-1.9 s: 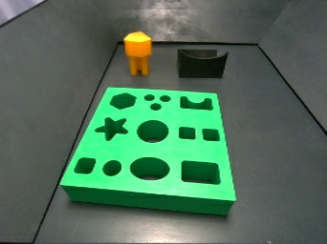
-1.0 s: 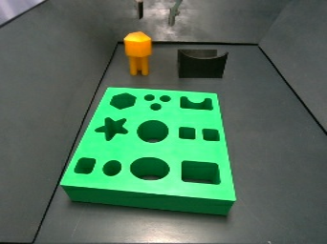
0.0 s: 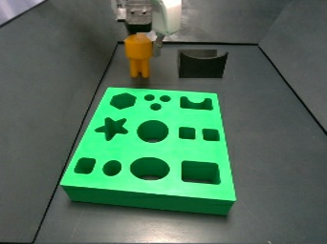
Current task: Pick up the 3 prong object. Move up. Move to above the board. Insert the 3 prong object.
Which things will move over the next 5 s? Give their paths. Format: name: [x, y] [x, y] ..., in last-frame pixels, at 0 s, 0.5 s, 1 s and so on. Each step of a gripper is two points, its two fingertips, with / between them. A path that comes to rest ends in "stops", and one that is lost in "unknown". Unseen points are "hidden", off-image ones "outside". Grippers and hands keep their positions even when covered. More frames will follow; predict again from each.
orange three-prong object: [139, 55] [139, 55] [139, 55] [142, 55] [141, 46] [141, 38] [149, 20] [157, 2] [157, 1] [151, 1] hidden
gripper: [156, 56]/[135, 46] [155, 60]/[138, 48] [146, 59]/[140, 53] [148, 60]/[142, 54] [148, 59]/[142, 53] [148, 46]/[141, 40] [156, 26]/[149, 21] outside outside outside outside

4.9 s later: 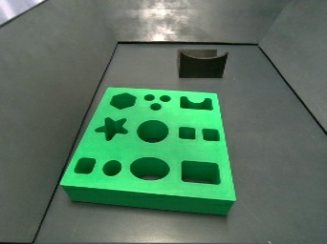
orange three-prong object: hidden hidden hidden hidden [168, 38] [170, 52] [167, 65] [163, 72] [161, 74] [157, 79] [154, 84]
gripper: outside outside outside [180, 16]/[156, 17] [181, 43]/[159, 42] [184, 57]/[163, 56] [179, 67]/[158, 66] [175, 74]/[155, 74] [173, 76]/[153, 76] [165, 78]/[145, 78] [166, 86]/[148, 86]

